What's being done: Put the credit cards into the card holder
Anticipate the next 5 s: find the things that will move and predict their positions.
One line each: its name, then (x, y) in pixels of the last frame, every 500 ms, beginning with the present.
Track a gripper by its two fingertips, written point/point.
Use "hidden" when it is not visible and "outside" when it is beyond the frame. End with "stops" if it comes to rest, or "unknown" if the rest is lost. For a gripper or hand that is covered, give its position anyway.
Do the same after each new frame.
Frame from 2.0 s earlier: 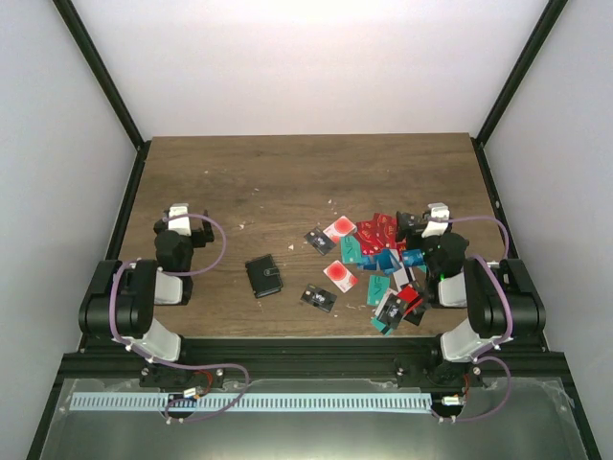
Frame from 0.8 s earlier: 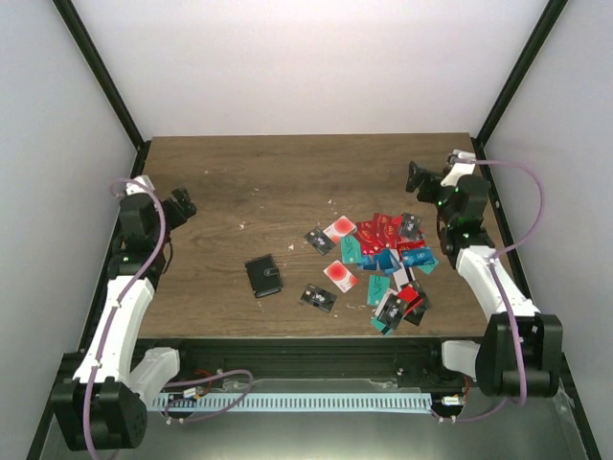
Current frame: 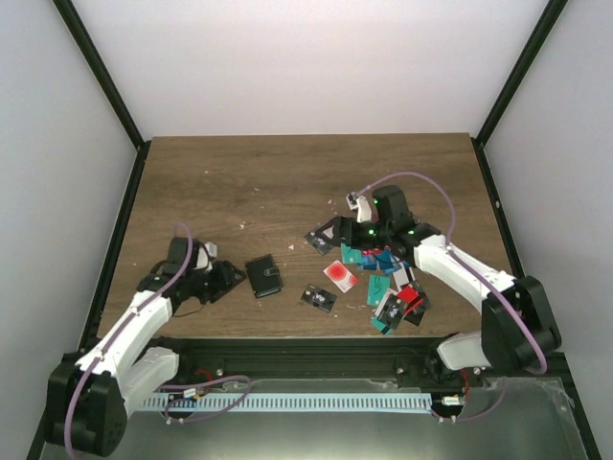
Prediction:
black card holder: (263, 276) (264, 275) (265, 274) (268, 268) (273, 248) (275, 242) (275, 237) (274, 234) (270, 235) (267, 234) (264, 235)
robot's left gripper: (233, 285)/(245, 276) (243, 285)/(253, 277) (255, 278)/(256, 278) (257, 269)/(258, 269) (261, 250)/(261, 250) (264, 243)/(265, 243) (254, 240)/(264, 231) (263, 239)/(266, 234) (264, 232)/(265, 231) (259, 234)/(260, 233) (258, 235)/(259, 235)
robot's right gripper: (317, 233)/(336, 236) (312, 247)/(330, 249) (313, 252)/(330, 254) (306, 265)/(320, 267) (294, 260)/(303, 264) (285, 255)/(287, 259) (285, 253)/(285, 254) (286, 250)/(286, 251) (271, 219)/(280, 217) (273, 241)/(296, 231) (268, 240)/(294, 229)

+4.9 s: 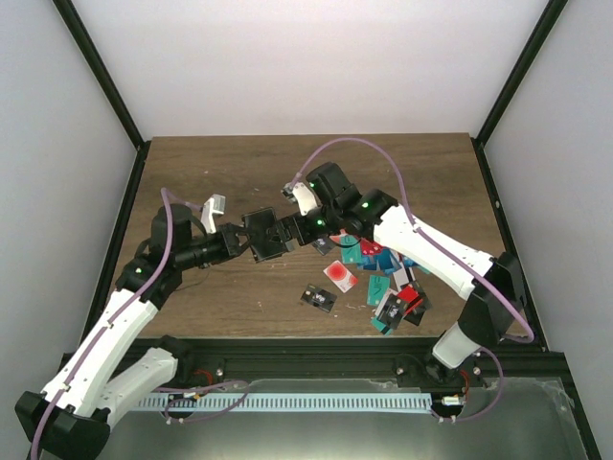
black card holder: (264, 235) (263, 237) (261, 239) (266, 236) (268, 237) (269, 237) (271, 243) (274, 272) (277, 282) (274, 283) (272, 282)
robot's left gripper: (258, 235)/(259, 234) (258, 238)/(259, 237) (256, 240)/(257, 240) (258, 236)/(259, 236) (263, 236)/(264, 236) (263, 236)/(264, 236) (264, 237)/(265, 236) (264, 272)/(272, 269) (252, 263)/(274, 258) (259, 271)/(283, 269) (255, 270)/(272, 269)
robot's right gripper: (267, 241)/(293, 230) (267, 241)/(294, 231) (273, 234)/(302, 225) (320, 194)/(345, 194) (282, 232)/(299, 226) (281, 234)/(290, 231) (289, 240)/(290, 240) (291, 270)/(293, 270) (288, 276)/(290, 276) stops

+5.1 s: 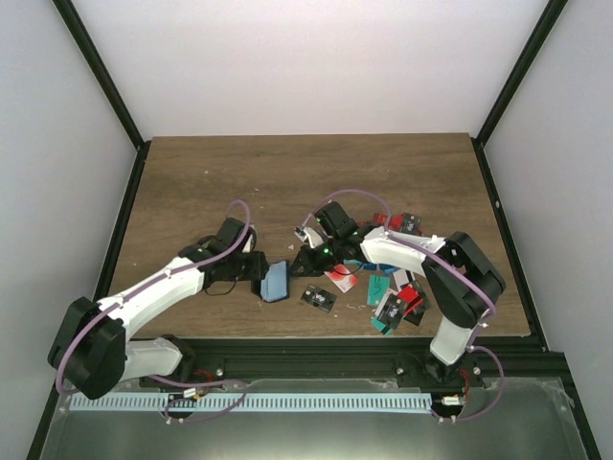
red VIP card: (367, 239) hidden hidden hidden (367, 239) (367, 239) (367, 239) (366, 241) (361, 247) (361, 256) (370, 272)
teal VIP card: (351, 249) (351, 249) (351, 249) (351, 249) (351, 249) (351, 249) (351, 250) (350, 251) (349, 255) (346, 260) (346, 271)
robot's left gripper: (253, 268)/(268, 267) (235, 280)/(245, 278) (232, 273)/(248, 267) (255, 260)/(271, 256) (306, 250)/(321, 248) (347, 223)/(359, 220) (355, 216)/(365, 212) (355, 229)/(363, 227) (353, 234)/(361, 231) (355, 246)/(363, 242) (360, 257)/(367, 254)
robot's right gripper: (288, 275)/(290, 275) (300, 279)/(302, 278) (299, 273)/(305, 273) (317, 269)/(337, 268) (368, 253)/(402, 264) (377, 236)/(399, 253) (370, 238)/(385, 255) (369, 236)/(379, 251) (369, 247)/(375, 256) (367, 245)/(372, 252) (369, 262)/(372, 267)

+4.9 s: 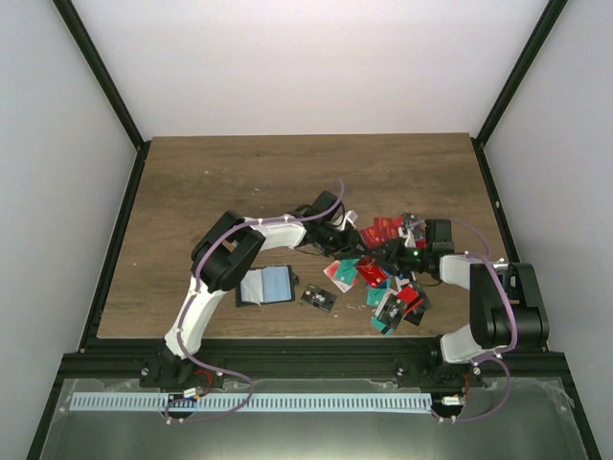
red VIP card: (372, 240) (371, 239) (368, 237) (337, 196) (315, 187) (314, 184) (314, 187) (292, 216) (281, 262) (283, 265) hidden
robot's left gripper: (359, 255)/(367, 252) (358, 258)/(366, 255) (320, 214)/(335, 207) (302, 204)/(315, 194) (294, 200)/(301, 192) (305, 191)/(307, 188) (310, 188)/(310, 188) (288, 218)/(288, 218) (278, 265)/(279, 265) (279, 254)/(280, 254) (278, 255)/(278, 255)
robot's right gripper: (367, 252)/(371, 259) (373, 269)/(373, 270) (373, 237)/(373, 238) (349, 196)/(349, 196) (322, 186)/(322, 187) (322, 183)/(322, 183) (321, 186)/(321, 187) (309, 215)/(325, 222) (319, 253)/(340, 257) (319, 257)/(341, 260) (320, 259)/(342, 262)

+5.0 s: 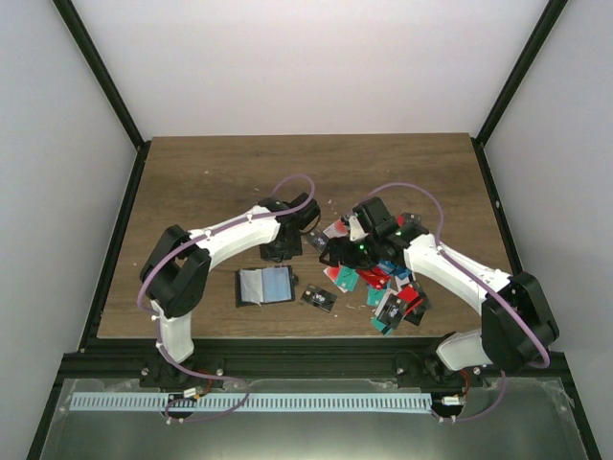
red VIP card: hidden hidden hidden hidden hidden hidden hidden hidden (237, 282) (258, 264) (264, 258)
robot's left gripper: (278, 254)/(278, 254) (272, 256)/(273, 256) (265, 255)/(265, 255) (261, 254)/(261, 254) (233, 283)/(234, 283) (229, 294)/(230, 294) (231, 295)/(231, 295) (233, 277)/(233, 277) (229, 277)/(229, 276) (256, 263)/(256, 262) (266, 257)/(267, 257)
robot's right gripper: (320, 259)/(342, 262) (320, 263)/(342, 266) (320, 265)/(342, 268) (289, 269)/(303, 269) (270, 270)/(284, 269) (266, 276)/(278, 275) (258, 284)/(270, 281) (246, 284)/(257, 282) (236, 286)/(248, 286) (268, 250)/(282, 250) (299, 264)/(315, 268)

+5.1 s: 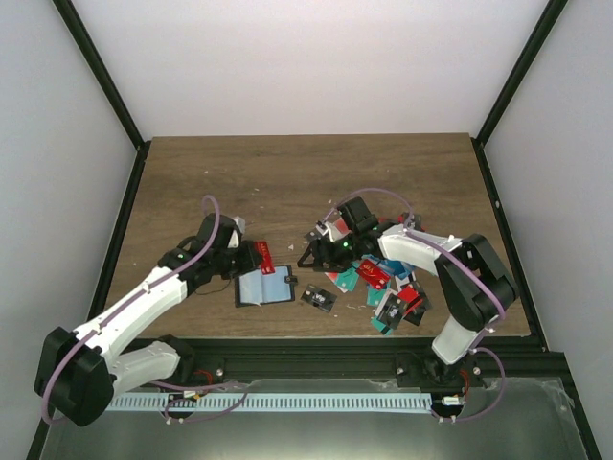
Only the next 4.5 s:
red VIP card: (263, 258) (258, 266) (254, 273) (255, 276) (261, 277) (262, 284) (269, 283) (276, 282) (280, 283) (283, 284)
robot's left gripper: (262, 258)/(262, 258) (252, 270)/(252, 270) (251, 273)/(251, 273) (256, 275)/(256, 275) (259, 278)/(259, 278) (260, 284)/(260, 284) (265, 284)/(266, 284) (273, 282)/(273, 282) (276, 283)/(276, 282) (278, 283)/(279, 283)
robot's right gripper: (299, 264)/(314, 268) (296, 267)/(309, 272) (296, 272)/(309, 277) (295, 275)/(307, 281) (293, 278)/(305, 283) (292, 279)/(303, 284) (289, 277)/(300, 281) (287, 274)/(298, 278) stops

